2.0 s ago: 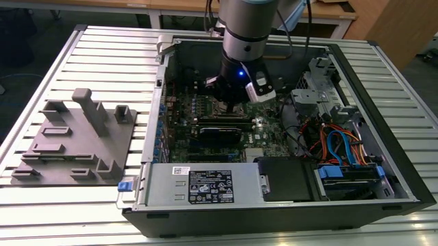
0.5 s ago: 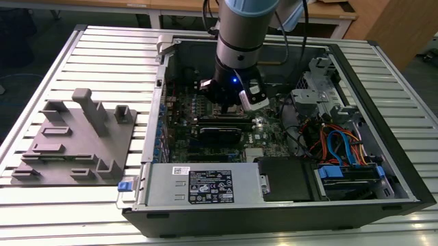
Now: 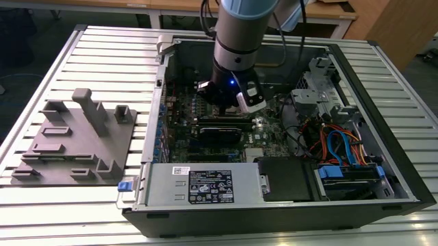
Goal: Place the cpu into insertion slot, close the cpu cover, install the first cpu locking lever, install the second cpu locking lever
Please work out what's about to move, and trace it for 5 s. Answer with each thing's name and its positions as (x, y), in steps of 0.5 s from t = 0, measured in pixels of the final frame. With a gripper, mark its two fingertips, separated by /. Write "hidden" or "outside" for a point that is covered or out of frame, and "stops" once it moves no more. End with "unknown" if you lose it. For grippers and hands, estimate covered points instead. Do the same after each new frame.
gripper: (221, 116)/(221, 116) (219, 118)/(219, 118) (216, 119)/(216, 119) (215, 119)/(215, 119) stops

